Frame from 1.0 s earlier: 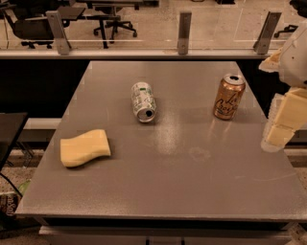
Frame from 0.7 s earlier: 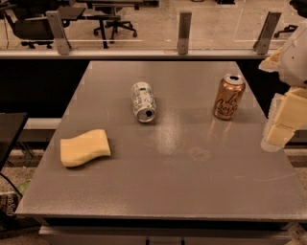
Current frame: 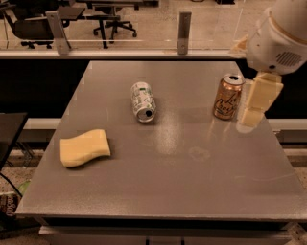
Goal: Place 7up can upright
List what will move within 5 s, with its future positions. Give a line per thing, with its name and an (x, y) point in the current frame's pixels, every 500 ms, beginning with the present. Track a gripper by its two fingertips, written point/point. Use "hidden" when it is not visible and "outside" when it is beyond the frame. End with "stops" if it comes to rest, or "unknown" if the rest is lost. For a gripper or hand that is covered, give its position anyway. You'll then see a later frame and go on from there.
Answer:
robot gripper with yellow fingers: (230, 54)/(244, 130) (198, 50)/(222, 121) (165, 52)/(201, 112) (146, 58)/(190, 110) (134, 65)/(186, 109) (127, 73)/(184, 109) (118, 81)/(180, 109) (112, 89)/(177, 109) (110, 98)/(175, 112) (119, 103)/(167, 113) (129, 105)/(158, 113)

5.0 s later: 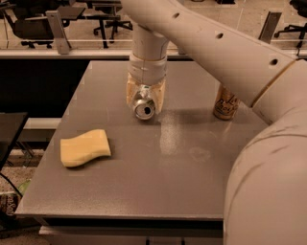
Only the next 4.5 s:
white and green 7up can: (145, 99) (144, 91) (140, 85) (133, 88) (125, 94) (119, 96) (111, 96) (105, 94) (101, 94) (99, 95)
robot gripper with yellow fingers: (129, 105)/(158, 113) (128, 94)/(154, 106) (123, 81)/(146, 100) (116, 79)/(132, 101) (110, 81)/(122, 105) (105, 83)/(112, 105) (99, 82)/(102, 102) (94, 81)/(96, 99) (92, 81)/(92, 97) (91, 81)/(90, 97)

